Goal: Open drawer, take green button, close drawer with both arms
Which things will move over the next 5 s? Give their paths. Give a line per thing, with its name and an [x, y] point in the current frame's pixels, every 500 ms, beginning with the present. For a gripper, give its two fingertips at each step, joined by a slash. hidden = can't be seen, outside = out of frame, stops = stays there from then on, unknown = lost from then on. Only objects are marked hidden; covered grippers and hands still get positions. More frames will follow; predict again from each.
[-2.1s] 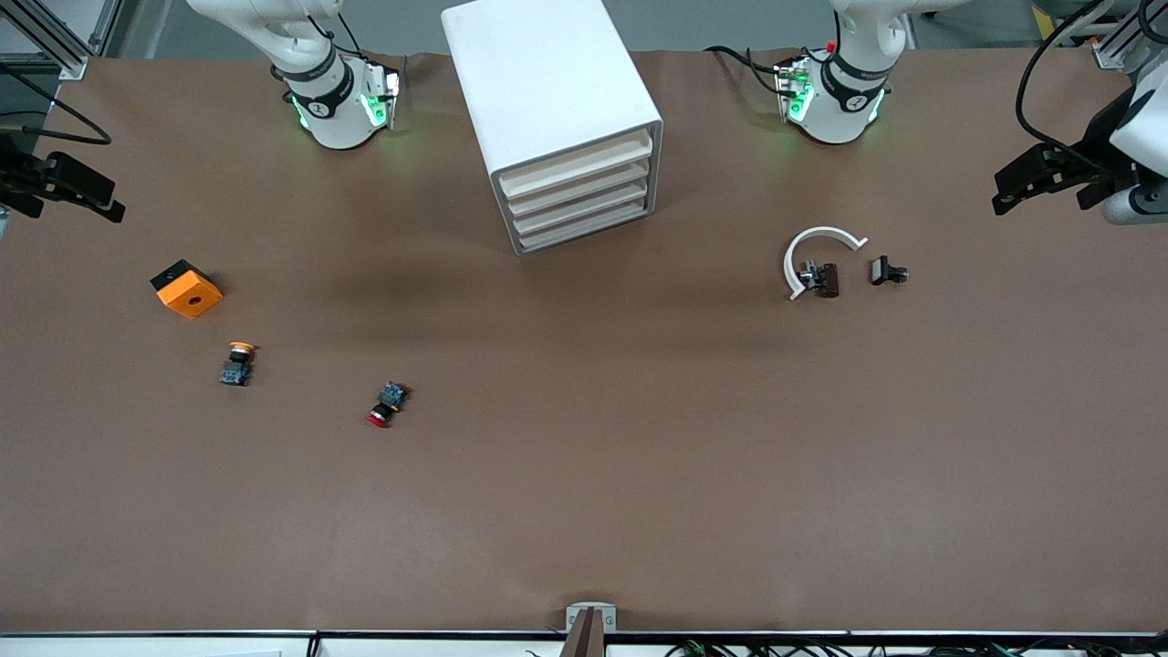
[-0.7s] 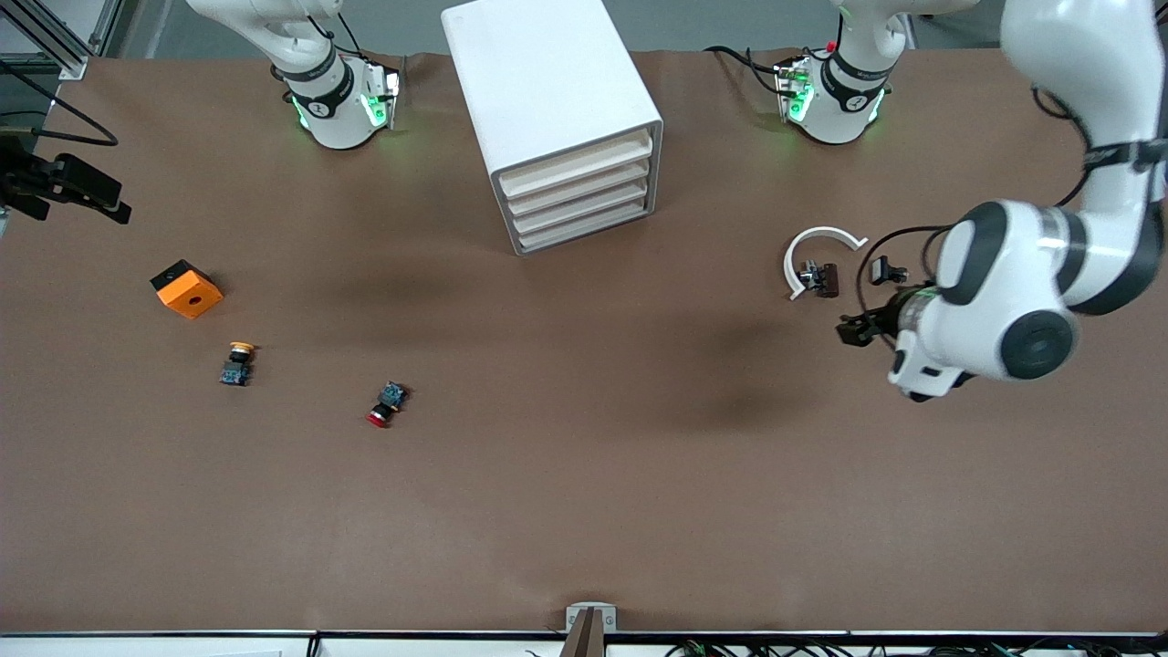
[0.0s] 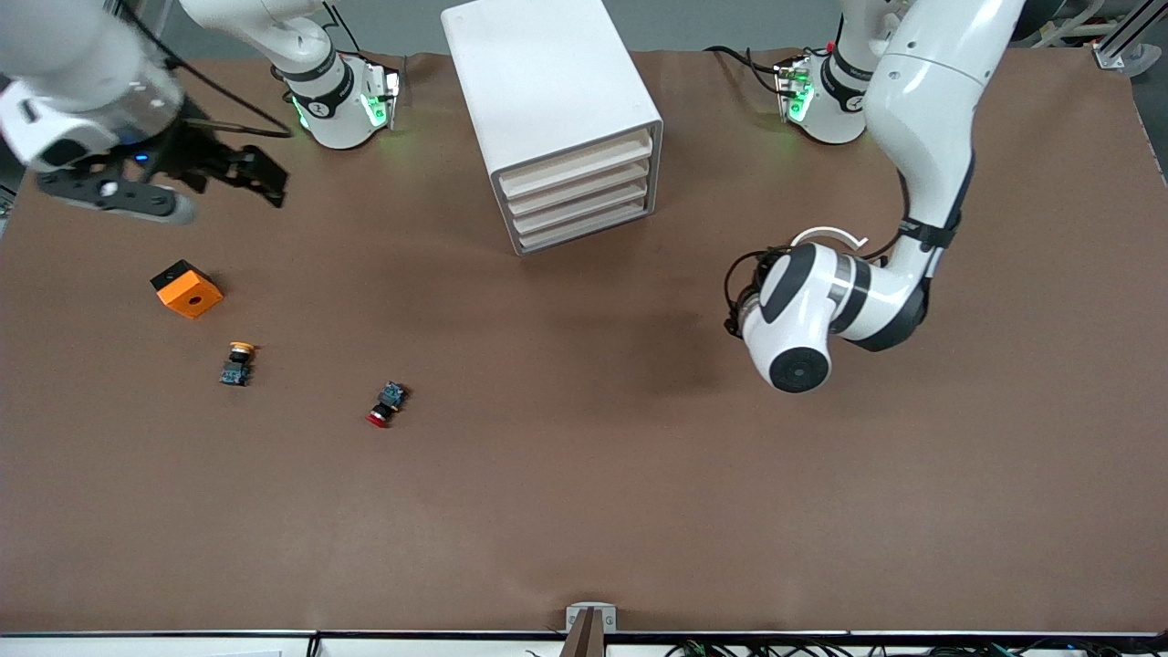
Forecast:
white drawer: [555, 148] [555, 148] [555, 148] [555, 148] [555, 148] [555, 148] [562, 165] [582, 207] [595, 239] [600, 251] [600, 254]
green push button: hidden hidden hidden hidden hidden hidden [579, 203] [601, 236] [615, 265] [615, 278] [615, 281]
robot's left gripper: [732, 300]/[756, 257] [667, 269]/[679, 226] [637, 252]/[640, 216] [618, 236]/[617, 206] [606, 223]/[604, 197] [600, 208]/[599, 190] [606, 210]/[606, 206] [629, 256]/[629, 252] [642, 276]/[642, 272] [653, 295]/[652, 286] [667, 321]/[664, 288]
robot's right gripper: [211, 186]/[282, 200] [341, 196]/[403, 223] [419, 214]/[470, 247] [472, 225]/[516, 262] [488, 232]/[531, 268] [487, 233]/[530, 269] [488, 235]/[531, 272] [508, 238]/[549, 274] [550, 233]/[589, 267] [583, 238]/[620, 269] [583, 250]/[619, 282]

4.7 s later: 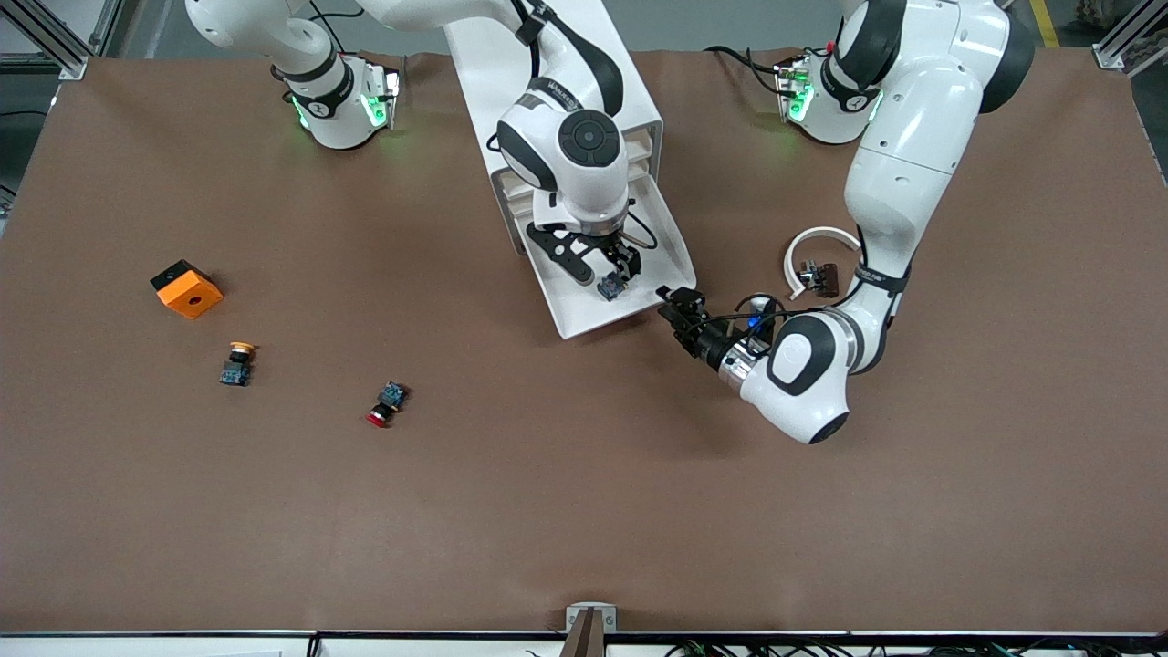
white drawer: [600, 254] [600, 254] [600, 254] [600, 254] [600, 254] [600, 254] [600, 254] [600, 254] [595, 245] [588, 230] [573, 192]
green push button: [615, 281] [615, 281] [619, 284] [620, 285] [620, 285] [622, 285] [587, 292] [448, 283] [367, 308] [312, 341] [313, 354]
robot's left gripper: [661, 308]/[659, 289] [677, 331]/[673, 294] [749, 384]/[740, 339] [839, 396]/[830, 334] [883, 349]/[901, 284] [845, 327]/[886, 277] [746, 356]/[794, 326] [667, 359]/[713, 339] [624, 348]/[668, 331] [584, 314]/[628, 298] [557, 270]/[599, 253]
robot's right gripper: [583, 240]/[620, 272] [580, 258]/[615, 291] [588, 270]/[619, 305] [588, 271]/[619, 306] [600, 282]/[616, 297] [607, 285]/[621, 299] [566, 287]/[582, 304] [440, 279]/[463, 291] [316, 320]/[339, 325] [297, 356]/[318, 359] [306, 374]/[326, 376]

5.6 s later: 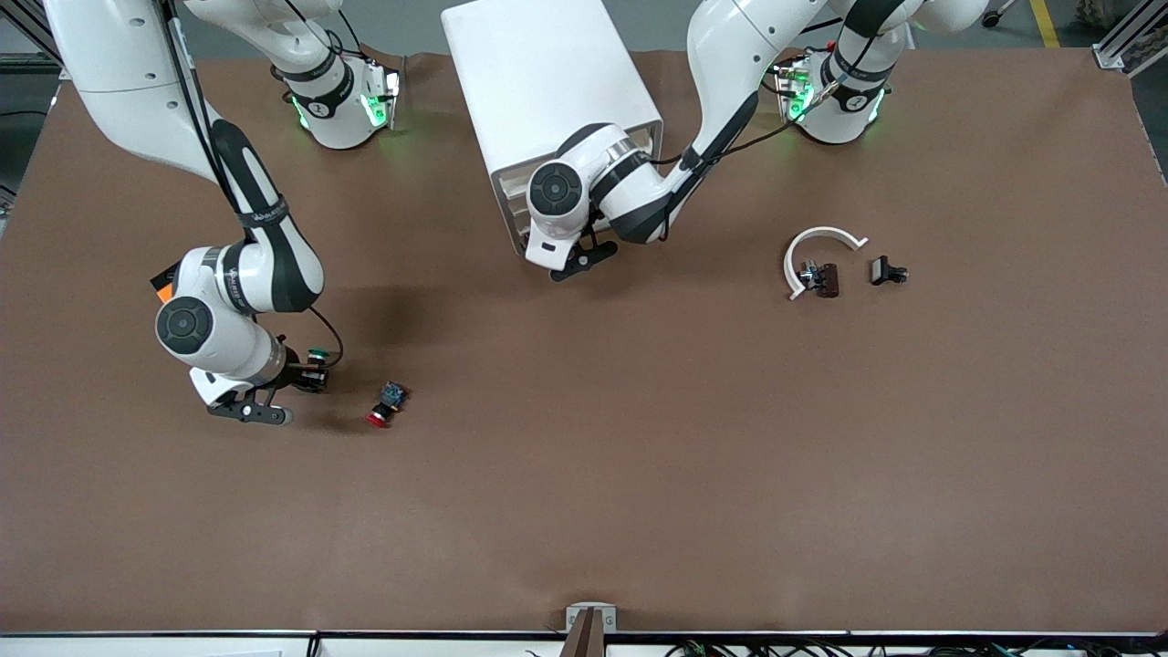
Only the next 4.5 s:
robot's left gripper: [543, 242]/[583, 222] [555, 254]/[594, 230] [668, 345]/[704, 306] [845, 368]/[883, 319] [975, 304]/[1024, 256] [1053, 235]/[1122, 200] [1002, 179]/[1074, 161] [974, 177]/[1048, 169] [978, 187]/[1052, 179] [996, 198]/[1071, 188]
robot's right gripper: [297, 383]/[317, 386] [279, 376]/[324, 383] [243, 330]/[298, 337] [169, 251]/[234, 259] [76, 226]/[148, 229] [51, 220]/[126, 224] stops

